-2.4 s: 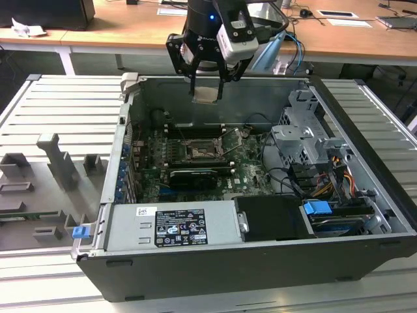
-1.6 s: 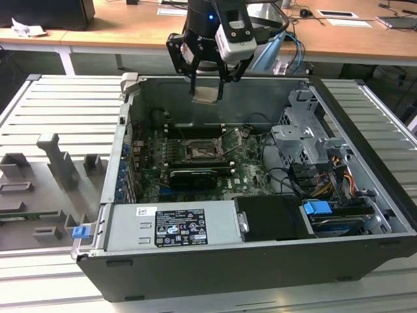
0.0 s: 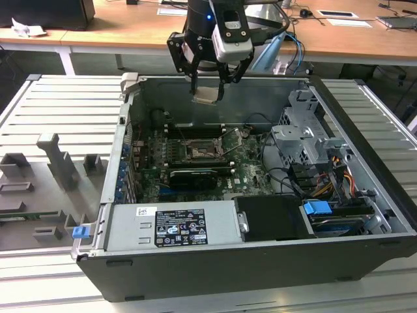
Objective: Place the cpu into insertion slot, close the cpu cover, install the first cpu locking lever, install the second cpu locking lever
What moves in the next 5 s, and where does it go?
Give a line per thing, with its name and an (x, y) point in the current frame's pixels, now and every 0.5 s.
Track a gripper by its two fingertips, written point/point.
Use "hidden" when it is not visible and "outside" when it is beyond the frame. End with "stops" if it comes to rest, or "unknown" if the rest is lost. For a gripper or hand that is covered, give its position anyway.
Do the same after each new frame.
gripper: (218, 101)/(196, 96) (218, 101)/(196, 97) (218, 103)/(196, 98) (218, 103)/(196, 98) (219, 104)/(197, 98) (219, 105)/(198, 98) (219, 106)/(199, 98) (219, 106)/(199, 98) (219, 108)/(200, 99) stops

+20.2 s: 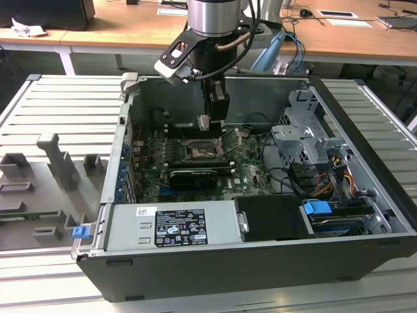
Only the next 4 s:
silver CPU chip: (210, 123) (209, 124) (209, 126) (209, 127) (209, 128) (209, 130) stops
gripper: (214, 133)/(210, 119) (214, 134)/(210, 120) (214, 136)/(210, 121) (214, 137)/(210, 123) (214, 138)/(210, 124) (213, 139)/(209, 125) stops

